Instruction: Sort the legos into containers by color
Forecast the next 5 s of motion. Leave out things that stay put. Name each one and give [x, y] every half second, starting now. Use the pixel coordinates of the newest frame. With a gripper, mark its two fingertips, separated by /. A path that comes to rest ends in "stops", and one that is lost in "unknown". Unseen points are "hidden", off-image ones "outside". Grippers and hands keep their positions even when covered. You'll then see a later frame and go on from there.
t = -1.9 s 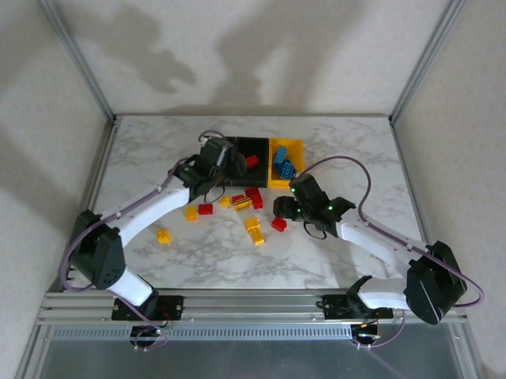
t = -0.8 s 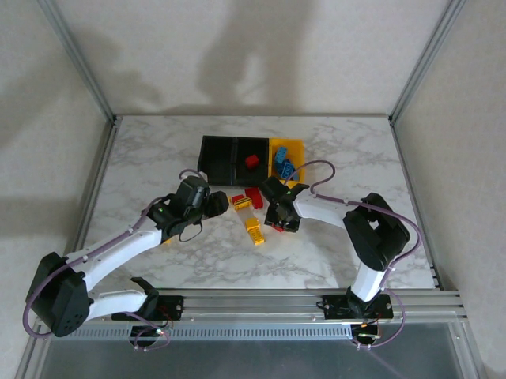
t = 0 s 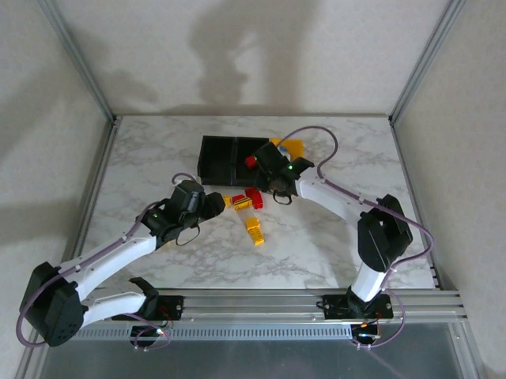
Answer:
robot's left gripper: [205, 206]/[219, 200] [194, 210]/[209, 202] [193, 212]/[207, 204] [192, 213]/[207, 205] [194, 212]/[208, 204] stops
robot's right gripper: [262, 184]/[274, 187] [250, 157]/[262, 160] [242, 158]/[254, 160] [240, 157]/[255, 159] [250, 163]/[265, 165] [255, 202]/[270, 201] [249, 202]/[263, 201] [251, 200]/[263, 199] [258, 203]/[268, 202] [265, 194]/[273, 193] [247, 160]/[255, 160]

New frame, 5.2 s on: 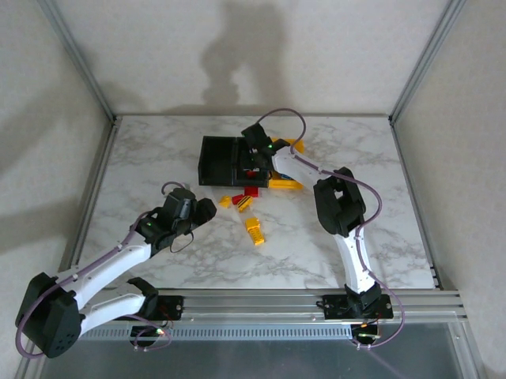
robot's left gripper: [197, 214]/[210, 206] [197, 214]/[210, 206] [197, 214]/[211, 206] [197, 215]/[211, 207] [197, 215]/[211, 207] [197, 215]/[211, 207] [204, 206]/[221, 197] [204, 203]/[223, 196] [206, 210]/[225, 203] [201, 210]/[223, 204] [197, 220]/[220, 215]
robot's right gripper: [247, 164]/[256, 164] [243, 158]/[253, 159] [243, 161]/[251, 161] [241, 151]/[248, 152] [241, 144]/[249, 145] [240, 147]/[251, 149] [256, 169]/[267, 170] [265, 181]/[276, 183] stops

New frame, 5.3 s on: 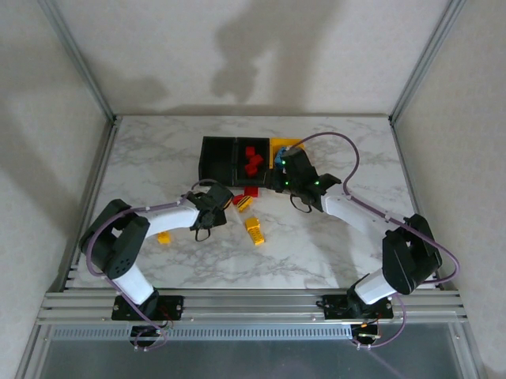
rectangular red brick: [251, 191] [251, 191] [251, 191] [251, 191] [251, 191] [251, 191] [251, 191] [254, 194] [263, 201] stops
robot's left gripper: [198, 221]/[216, 217] [200, 218]/[214, 214] [222, 177]/[236, 173] [244, 160]/[258, 157] [240, 161]/[258, 157] [216, 170]/[236, 164] [205, 188]/[225, 182] [203, 188]/[222, 181] [203, 187]/[223, 180] [202, 192]/[221, 185] [201, 193]/[220, 186]
robot's right gripper: [269, 179]/[280, 180] [270, 178]/[281, 180] [278, 183]/[289, 186] [281, 189]/[292, 192] [275, 192]/[287, 194] [259, 191]/[271, 193] [254, 189]/[264, 192] [258, 193]/[268, 195] [267, 193]/[282, 197] [258, 193]/[274, 196] [252, 198]/[268, 201]

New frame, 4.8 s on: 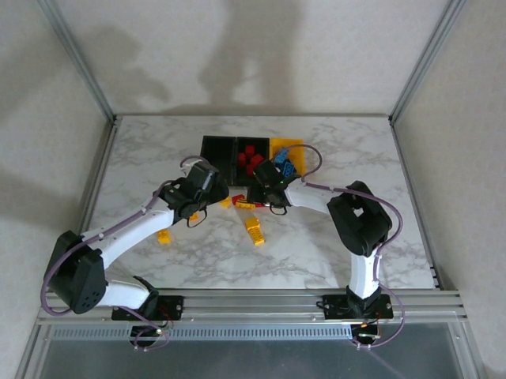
rectangular red brick: [262, 202] [261, 202] [259, 189] [255, 167] [255, 163] hidden hidden hidden [256, 161] [256, 161] hidden
robot's left gripper: [201, 193]/[221, 187] [201, 193]/[220, 186] [200, 195]/[219, 188] [197, 198]/[216, 190] [197, 200]/[216, 192] [193, 204]/[211, 195] [188, 206]/[206, 196] [186, 209]/[204, 199] stops
robot's right gripper: [253, 198]/[269, 200] [255, 198]/[267, 200] [253, 183]/[265, 184] [246, 154]/[259, 156] [245, 148]/[260, 151] [237, 174]/[253, 174] [235, 194]/[251, 191] [230, 196]/[245, 193] [228, 195]/[243, 192] [230, 196]/[245, 192] [232, 198]/[245, 196]

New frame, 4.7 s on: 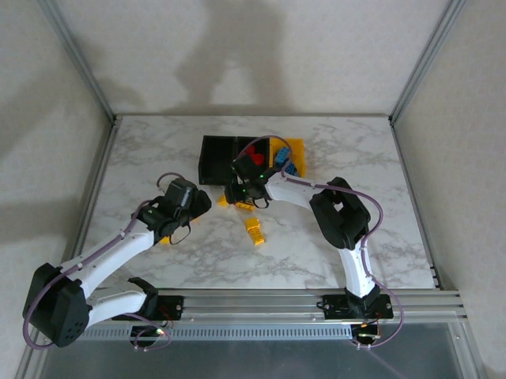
robot's left gripper: [185, 210]/[203, 199] [185, 210]/[203, 200] [186, 210]/[204, 200] [186, 210]/[204, 200] [186, 210]/[203, 200] [185, 211]/[203, 200] [179, 217]/[199, 205] [155, 226]/[177, 211] [154, 238]/[168, 228] [160, 232]/[168, 227] [178, 193]/[186, 188]
robot's right gripper: [230, 197]/[245, 194] [233, 198]/[243, 196] [236, 183]/[247, 181] [243, 153]/[254, 153] [241, 156]/[255, 156] [238, 154]/[253, 154] [244, 165]/[258, 164] [247, 189]/[261, 188] [249, 190]/[263, 189] [249, 189]/[263, 189] [255, 189]/[269, 189]

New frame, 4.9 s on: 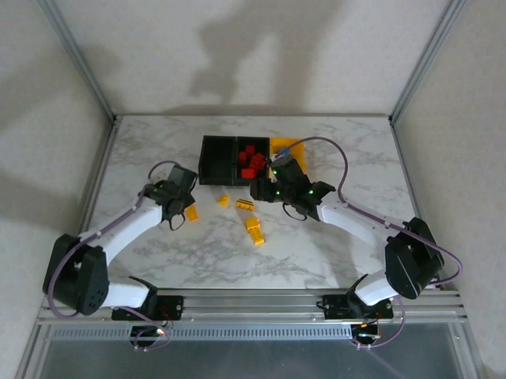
robot's left gripper: [172, 203]/[180, 198] [204, 160]/[211, 156] [208, 159]/[222, 153] [198, 167]/[215, 160] [179, 213]/[197, 206] [182, 216]/[195, 211] [189, 207]/[196, 204] [198, 178]/[205, 175] [215, 160]/[222, 157] [215, 156]/[228, 151] [209, 157]/[223, 151]
robot's right gripper: [254, 188]/[268, 188] [258, 193]/[272, 194] [258, 192]/[272, 193] [253, 193]/[268, 192] [243, 200]/[257, 198] [243, 201]/[256, 199] [244, 200]/[258, 198] [245, 198]/[259, 196] [248, 198]/[262, 196] [250, 198]/[264, 197] [249, 198]/[266, 196]

